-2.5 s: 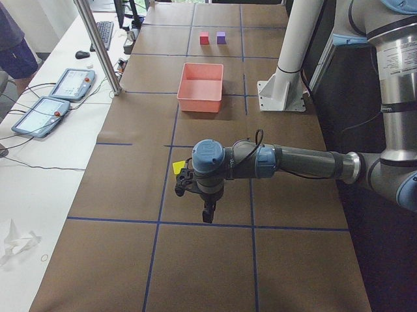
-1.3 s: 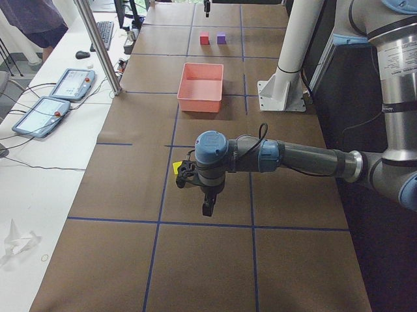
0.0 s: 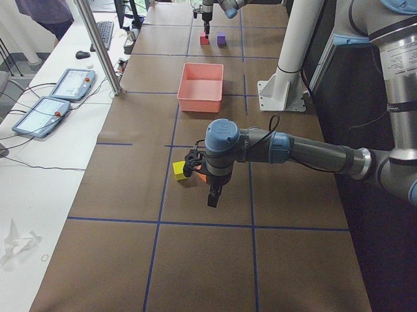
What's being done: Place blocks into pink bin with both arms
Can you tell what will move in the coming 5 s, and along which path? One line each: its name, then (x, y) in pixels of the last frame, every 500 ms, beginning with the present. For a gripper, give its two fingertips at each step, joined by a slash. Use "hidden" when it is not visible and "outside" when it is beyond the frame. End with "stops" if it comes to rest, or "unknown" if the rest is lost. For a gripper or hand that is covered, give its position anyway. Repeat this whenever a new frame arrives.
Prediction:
red block: (204, 38) (204, 40) (199, 43) (194, 50) (200, 67) (205, 83) stops
yellow block: (180, 170) (180, 170) (180, 170) (180, 170) (180, 170) (180, 170) (180, 170) (180, 170) (180, 170) (180, 170) (180, 153)
robot's left gripper: (214, 204)/(220, 181) (214, 204)/(220, 181) (214, 204)/(220, 181) (212, 203)/(219, 181) (198, 192)/(207, 171) (189, 183)/(198, 163) (182, 182)/(187, 163) (175, 181)/(176, 163) (176, 175)/(175, 159) (181, 178)/(180, 163) (181, 177)/(181, 167)
robot's right gripper: (205, 39)/(204, 33) (204, 44)/(203, 38) (199, 44)/(198, 41) (190, 55)/(191, 51) (195, 69)/(198, 65) (202, 77)/(205, 69) (192, 62)/(194, 54) (183, 41)/(183, 34) (185, 31)/(184, 25) stops

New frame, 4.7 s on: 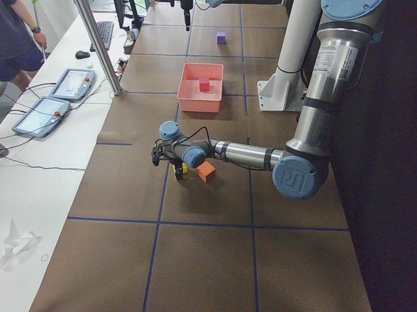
yellow block: (180, 170) (179, 141) (178, 112) (181, 92) (197, 91) (194, 92) stops
robot's left gripper: (181, 179)/(181, 165) (179, 171)/(179, 161) (173, 134)/(174, 124) (184, 91)/(183, 82) (196, 84)/(195, 73) (197, 84)/(196, 72) (197, 84)/(196, 72) (197, 84)/(196, 72) (197, 86)/(197, 74) (193, 98)/(196, 86) (183, 122)/(191, 110)
robot's right gripper: (186, 31)/(185, 24) (189, 31)/(187, 24) (199, 28)/(197, 21) (210, 25)/(207, 19) (216, 24)/(214, 19) (216, 31)/(215, 26) (219, 37)/(218, 31) (221, 41)/(220, 34) (218, 43)/(217, 39) (207, 48)/(207, 44) (199, 53)/(201, 49)

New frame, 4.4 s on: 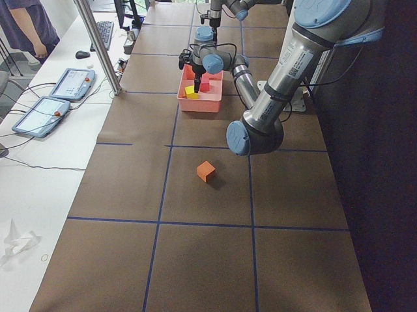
purple block: hidden hidden hidden (210, 75) (211, 83) (212, 92) stops
robot's left gripper: (196, 94)/(198, 82) (185, 114)/(192, 102) (182, 143)/(192, 131) (188, 161)/(199, 148) (192, 168)/(203, 155) (200, 170)/(211, 158) (203, 169)/(215, 156) (203, 171)/(214, 158) (203, 174)/(214, 161) (206, 176)/(217, 164) (208, 174)/(215, 166)
robot's right gripper: (211, 46)/(210, 43) (199, 52)/(200, 47) (205, 64)/(207, 59) (210, 81)/(214, 74) (212, 83)/(216, 74) (213, 82)/(217, 74) (213, 82)/(217, 74) (214, 83)/(217, 74) (215, 82)/(219, 74) stops

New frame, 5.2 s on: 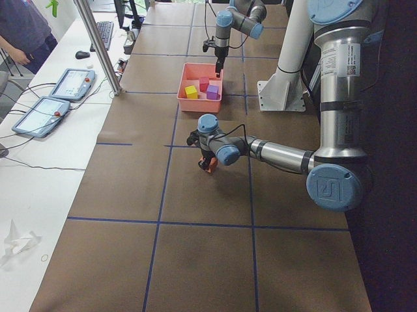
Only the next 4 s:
orange block: (209, 164) (210, 143) (210, 123) (210, 102) hidden hidden hidden hidden (210, 101)
robot's left gripper: (207, 169)/(214, 161) (199, 140)/(204, 132) (200, 101)/(203, 93) (208, 86)/(210, 77) (201, 95)/(206, 84) (176, 120)/(187, 110) (173, 175)/(184, 157) (198, 211)/(204, 189) (202, 219)/(208, 197)
robot's right gripper: (217, 78)/(220, 70) (210, 65)/(211, 57) (202, 47)/(201, 40) (201, 32)/(198, 26) (205, 22)/(201, 15) (212, 8)/(207, 2) outside stops

